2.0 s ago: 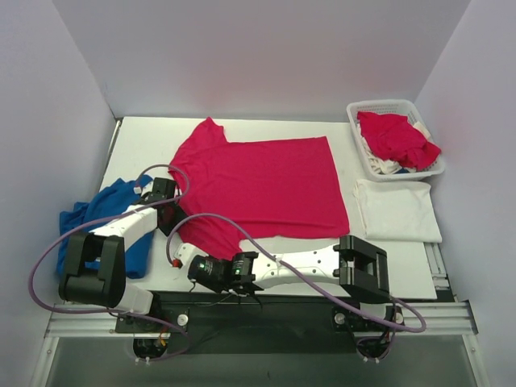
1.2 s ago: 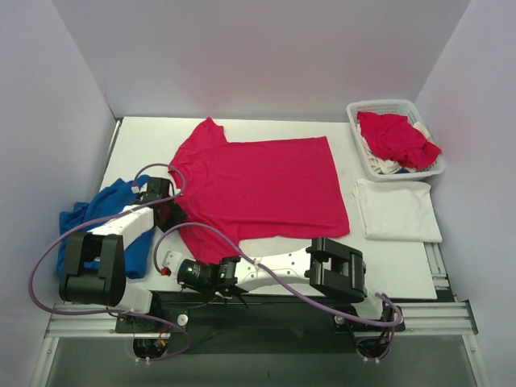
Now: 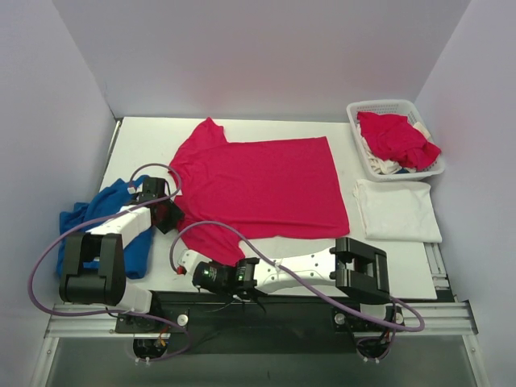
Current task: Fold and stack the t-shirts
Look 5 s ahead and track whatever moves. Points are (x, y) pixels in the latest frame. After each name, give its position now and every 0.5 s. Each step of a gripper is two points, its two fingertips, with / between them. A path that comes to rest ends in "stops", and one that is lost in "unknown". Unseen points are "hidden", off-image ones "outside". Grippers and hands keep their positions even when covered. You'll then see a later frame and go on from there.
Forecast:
left gripper: (179, 221)/(176, 224) (179, 221)/(176, 224) (178, 220)/(175, 224) (176, 220)/(173, 223) (175, 220)/(171, 223) (173, 221)/(169, 225) (187, 222)/(171, 237) (209, 256)/(190, 271) (214, 272)/(198, 284) (216, 279)/(202, 289) (212, 282)/(203, 289)
right gripper: (227, 277)/(225, 281) (218, 273)/(216, 277) (216, 269)/(214, 273) (224, 270)/(222, 274) (228, 272)/(225, 282) (234, 254)/(226, 283) (264, 221)/(256, 242) (285, 205)/(274, 222) (290, 204)/(279, 221) (291, 205)/(280, 223) (294, 205)/(283, 223)

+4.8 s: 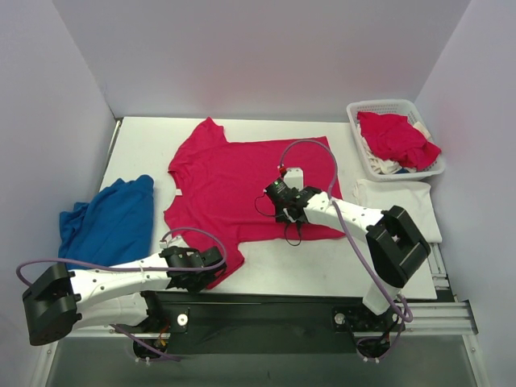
red t-shirt: (250, 193) (250, 193) (249, 194) (249, 194) (249, 194) (249, 194) (251, 196) (255, 192) (255, 187) stops
left gripper: (214, 280)/(202, 289) (208, 284)/(204, 288) (204, 278)/(201, 281) (202, 275)/(199, 278) (200, 274)/(197, 276) (198, 273)/(195, 275) (195, 266)/(192, 268) (191, 250)/(188, 252) (188, 220)/(185, 223) (191, 197)/(187, 199) (195, 182)/(191, 184)
right gripper: (291, 205)/(280, 223) (298, 206)/(286, 223) (324, 218)/(313, 230) (345, 228)/(332, 235) (346, 232)/(337, 237) (343, 235)/(339, 237) (343, 237)/(339, 238) (343, 238)/(340, 239) (340, 224)/(337, 225) (341, 213)/(337, 214) (339, 207)/(336, 207)

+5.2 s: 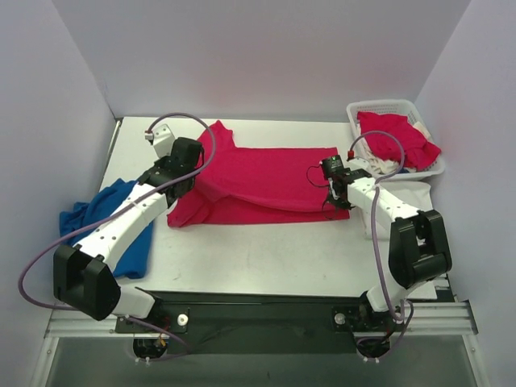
left gripper: (196, 177)/(193, 180) (199, 172)/(196, 174) (199, 169)/(196, 172) (207, 167)/(196, 172) (209, 176)/(192, 185) (203, 199)/(177, 211) (196, 203)/(170, 215) (193, 203)/(168, 215) (191, 203)/(167, 215) (189, 204)/(165, 217) (187, 207)/(162, 220)
right gripper: (338, 205)/(335, 206) (345, 198)/(326, 191) (347, 198)/(324, 189) (341, 201)/(316, 193) (337, 204)/(310, 198) (333, 207)/(309, 202) (330, 200)/(310, 196) (333, 185)/(316, 181) (340, 181)/(323, 176) (337, 202)/(319, 198) (342, 207)/(323, 202)

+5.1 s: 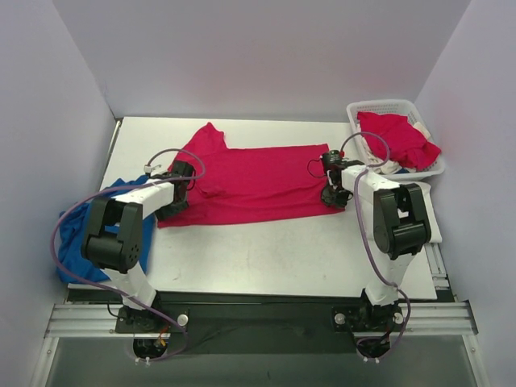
red t-shirt: (249, 182) (254, 185) (256, 186) (256, 188) (256, 189) (256, 189) (257, 189) (259, 187) (259, 187) (258, 188) (255, 191)
left gripper: (186, 207)/(161, 220) (183, 212)/(159, 225) (188, 220)/(163, 233) (184, 227)/(159, 240) (182, 227)/(155, 241) (189, 216)/(165, 230) (219, 203)/(196, 214) (224, 199)/(200, 207) (212, 207)/(188, 216) (201, 219)/(178, 229) (190, 231)/(167, 242)
right gripper: (343, 207)/(324, 202) (349, 212)/(331, 206) (352, 214)/(333, 208) (355, 215)/(336, 209) (356, 215)/(337, 209) (344, 201)/(321, 197) (338, 200)/(315, 197) (337, 201)/(314, 197) (331, 204)/(311, 202) (330, 209)/(312, 207) (333, 213)/(314, 211)

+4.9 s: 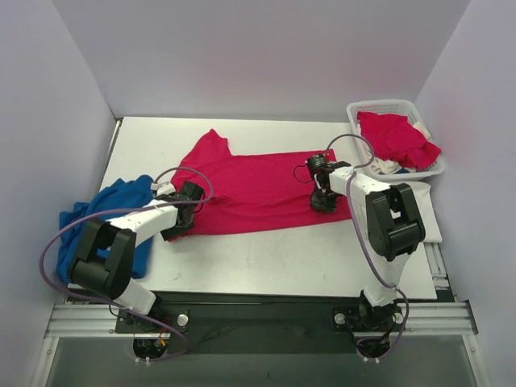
red t-shirt: (255, 190) (260, 198) stops
left gripper: (191, 230)/(168, 240) (185, 238)/(160, 251) (189, 219)/(167, 232) (195, 210)/(172, 226) (195, 208)/(171, 224) (193, 207)/(169, 223) (190, 208)/(166, 225) (192, 208)/(168, 224) (211, 202)/(184, 213) (229, 196)/(201, 202) (215, 216)/(187, 223)
right gripper: (332, 211)/(314, 210) (339, 222)/(319, 219) (329, 215)/(306, 212) (271, 206)/(248, 211) (244, 210)/(224, 217) (226, 211)/(217, 215) (245, 191)/(236, 193) (265, 184)/(250, 185) (302, 192)/(282, 191) (339, 199)/(314, 197) (346, 221)/(320, 219)

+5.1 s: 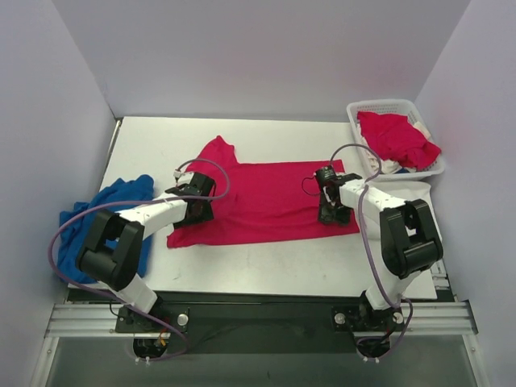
red t-shirt: (260, 201) (255, 206) (253, 213) (252, 222) (252, 222) (252, 222) (252, 222) (252, 222) (252, 221) stops
left gripper: (213, 219)/(185, 226) (204, 229)/(171, 241) (198, 227)/(164, 243) (195, 213)/(162, 231) (205, 181)/(178, 195) (216, 160)/(193, 171) (223, 150)/(201, 157) (221, 153)/(200, 160) (213, 157)/(205, 159) (208, 150)/(205, 151) (205, 154)/(202, 155)
right gripper: (347, 224)/(321, 223) (346, 228)/(320, 226) (347, 241)/(320, 238) (347, 251)/(319, 246) (338, 224)/(311, 219) (330, 213)/(303, 209) (325, 207)/(299, 203) stops

